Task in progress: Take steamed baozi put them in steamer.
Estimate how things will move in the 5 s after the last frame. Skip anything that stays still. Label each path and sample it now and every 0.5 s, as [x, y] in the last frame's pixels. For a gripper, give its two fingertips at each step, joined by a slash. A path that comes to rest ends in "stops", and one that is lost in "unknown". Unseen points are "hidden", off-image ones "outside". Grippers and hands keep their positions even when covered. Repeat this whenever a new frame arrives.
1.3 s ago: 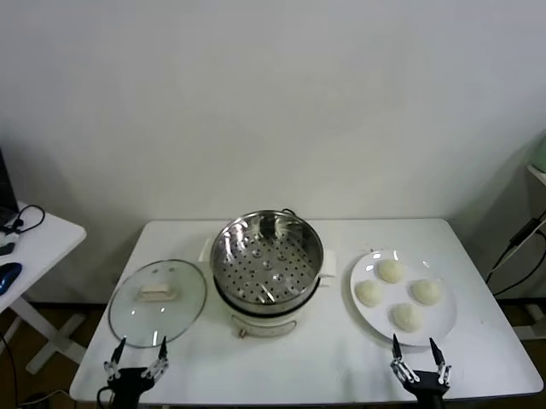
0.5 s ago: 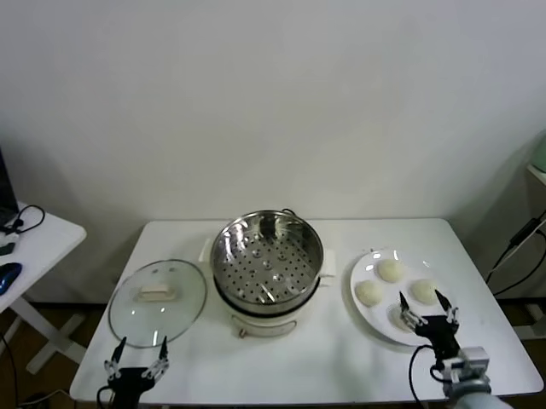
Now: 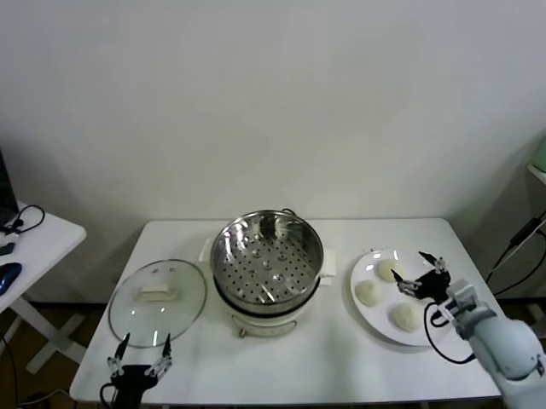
white baozi: [390, 270] [390, 270] [390, 270] [390, 270] [388, 270] [387, 270] [387, 268] [364, 247] [325, 214] [300, 210] [284, 227]
robot's left gripper: [127, 337]/[166, 336] [127, 338]/[166, 338] [125, 340]/[164, 340] [120, 344]/[159, 344] [120, 345]/[159, 345] [120, 345]/[159, 345] [122, 345]/[160, 345] [116, 345]/[155, 346] [116, 345]/[155, 346] [113, 344]/[152, 344] [111, 346]/[150, 346]
robot's right gripper: [418, 251]/[392, 272] [403, 239]/[396, 270] [400, 248]/[406, 278] [392, 254]/[400, 281] [388, 256]/[395, 283] [388, 257]/[393, 283] [388, 260]/[392, 279] [379, 222]/[386, 242] [315, 189]/[332, 210] [262, 211]/[282, 221] [257, 233]/[276, 238]

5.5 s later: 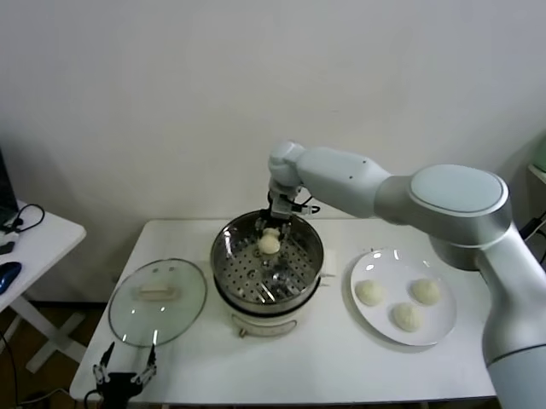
white baozi: [369, 292] [369, 292] [369, 292] [369, 292] [369, 292] [369, 292] [367, 291] [369, 283] [362, 254] [328, 241] [282, 246]
robot's left gripper: [112, 346]/[151, 346] [112, 346]/[150, 346] [113, 343]/[152, 344] [112, 343]/[150, 344] [109, 347]/[148, 347] [109, 347]/[148, 347] [110, 347]/[148, 347] [109, 346]/[148, 347] [115, 342]/[153, 343] [117, 338]/[155, 341] [114, 334]/[152, 336]
robot's right gripper: [259, 240]/[278, 245] [262, 223]/[292, 233] [333, 216]/[355, 242] [371, 254]/[384, 283] [374, 278]/[383, 307] [370, 279]/[377, 308] [367, 280]/[372, 306] [370, 278]/[375, 300] [365, 241]/[372, 264] [313, 216]/[320, 241] [261, 229]/[268, 252]

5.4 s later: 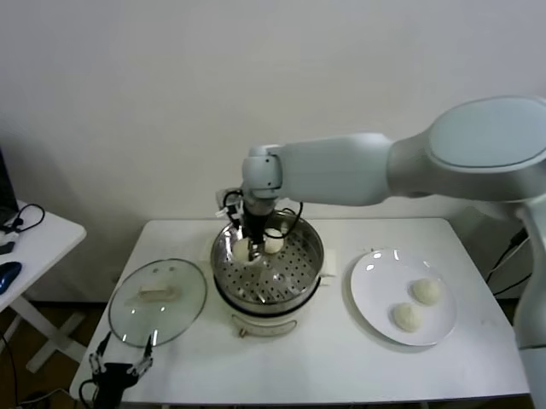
white baozi: [407, 317] [407, 317] [407, 317] [407, 317] [407, 317] [407, 317] [406, 316] [405, 315] [397, 289] [358, 237] [314, 246]
robot's left gripper: [109, 335]/[148, 337] [107, 335]/[146, 337] [108, 333]/[147, 335] [109, 333]/[148, 335] [105, 339]/[144, 340] [103, 342]/[142, 343] [102, 342]/[142, 344] stops
robot's right gripper: [243, 243]/[249, 265] [235, 249]/[241, 271] [260, 233]/[270, 262] [359, 244]/[374, 275] [401, 277]/[416, 309] [407, 298]/[420, 329] [403, 302]/[414, 333] [400, 303]/[409, 329] [392, 282]/[402, 305] [351, 222]/[368, 243] [283, 235]/[306, 248]

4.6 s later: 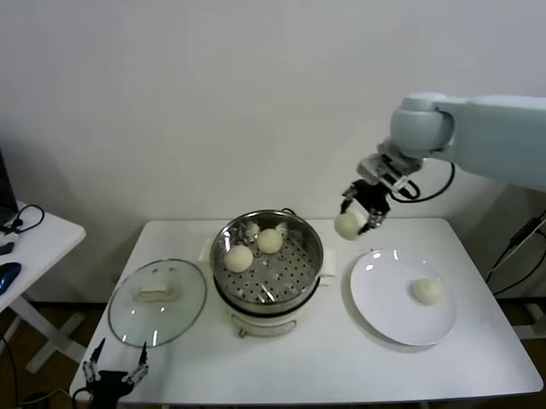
white baozi: [349, 225] [305, 252] [274, 276] [265, 288] stops
white baozi: [427, 291] [427, 291] [427, 291] [427, 291] [427, 291] [427, 291] [427, 291] [427, 291] [426, 291] [426, 291] [411, 281]
robot's left gripper: [102, 342]/[142, 344] [98, 345]/[138, 346] [95, 346]/[135, 347] [93, 347]/[133, 348] [93, 348]/[134, 349] [94, 346]/[134, 347] [94, 344]/[135, 346] [90, 350]/[131, 351] stops
robot's right gripper: [336, 217]/[354, 238] [275, 245]/[298, 255] [262, 278]/[284, 282] [253, 293]/[275, 295] [245, 287]/[281, 292] [312, 242]/[344, 262] [396, 245]/[416, 274] [421, 263]/[437, 292] [425, 276]/[439, 304] [423, 281]/[435, 308] [423, 279]/[433, 302]

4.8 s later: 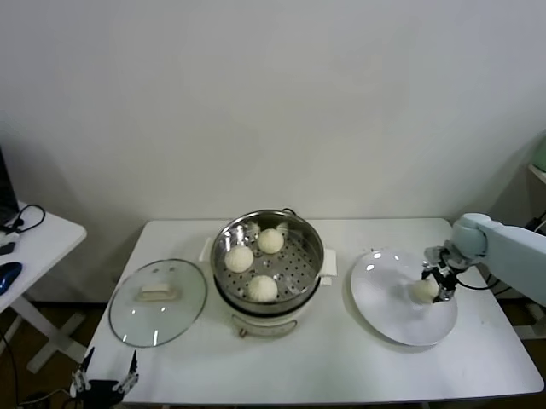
white baozi: [426, 291] [389, 266] [352, 242] [315, 217] [292, 243] [290, 257] [290, 262] stops
robot's left gripper: [91, 351]/[132, 353] [95, 347]/[136, 349] [100, 342]/[140, 345] [98, 342]/[139, 344] [93, 345]/[134, 346] [92, 345]/[133, 347] [92, 343]/[133, 345] [90, 340]/[132, 342] [89, 333]/[130, 334] [91, 331]/[132, 332] [89, 321]/[131, 324]
robot's right gripper: [422, 282]/[433, 305] [420, 264]/[430, 286] [373, 215]/[382, 240] [313, 209]/[320, 235] [289, 235]/[297, 260] [288, 250]/[297, 274] [286, 248]/[298, 276] [290, 227]/[300, 260] [297, 194]/[293, 230] [330, 178]/[310, 211] [383, 229]/[352, 248]

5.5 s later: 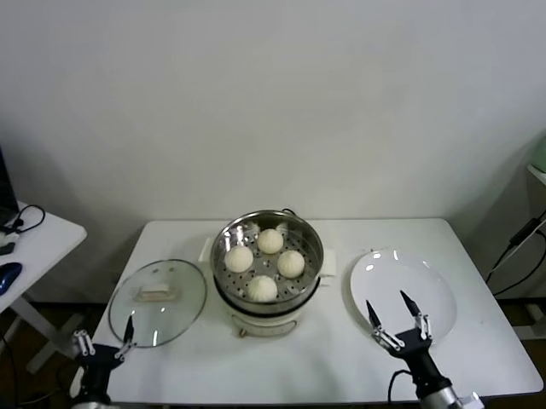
glass lid with white handle: [158, 302] [158, 302] [158, 302] [158, 302] [158, 302] [158, 302] [157, 302] [154, 301] [150, 298] [141, 291] [134, 276]
robot's left gripper: [88, 311]/[128, 318] [112, 302]/[137, 315] [135, 297]/[151, 312] [142, 286]/[153, 302] [148, 276]/[156, 293] [149, 270]/[156, 288] [150, 276]/[154, 286] [150, 281]/[150, 282] [143, 278]/[144, 279] [133, 271]/[134, 273] [124, 256]/[125, 257]
robot's right gripper: [405, 292]/[371, 300] [404, 315]/[369, 317] [399, 329]/[364, 329] [398, 336]/[363, 335] [400, 338]/[365, 337] [400, 339]/[365, 339] [402, 340]/[366, 339] [402, 339]/[367, 338] [402, 340]/[366, 339] [401, 341]/[365, 340] [398, 343]/[363, 343]

